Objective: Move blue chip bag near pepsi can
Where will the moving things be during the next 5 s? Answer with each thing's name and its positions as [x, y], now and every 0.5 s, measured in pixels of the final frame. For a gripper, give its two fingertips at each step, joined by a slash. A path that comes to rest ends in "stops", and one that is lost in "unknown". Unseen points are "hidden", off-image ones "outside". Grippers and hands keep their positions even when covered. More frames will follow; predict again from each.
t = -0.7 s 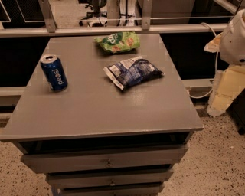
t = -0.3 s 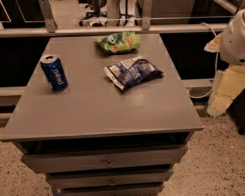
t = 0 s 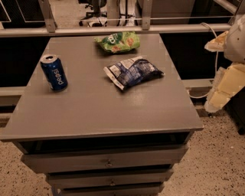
robot gripper: [208, 109]/[206, 47] [198, 96]/[210, 40] [189, 82]/[212, 33] [185, 79]/[210, 34] [179, 78]/[204, 36] [173, 78]/[197, 39] [163, 82]/[183, 43] [155, 84]/[173, 47] [150, 85]/[167, 51] [146, 83]/[162, 55] [146, 76]/[154, 61]

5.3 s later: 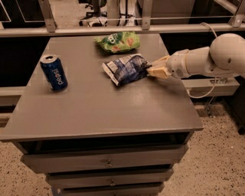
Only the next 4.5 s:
blue chip bag: [130, 69] [123, 70] [116, 71] [108, 72] [99, 75] [93, 76] [88, 77] [83, 78] [78, 80] [80, 87]
robot gripper: [147, 70]/[149, 65] [140, 66]/[142, 62] [132, 62]/[134, 58] [124, 60]/[126, 56] [115, 62]/[117, 57] [109, 63]/[111, 58] [103, 63]/[105, 58] [98, 63]/[100, 58] [93, 64]/[95, 59] [93, 74]/[94, 55]

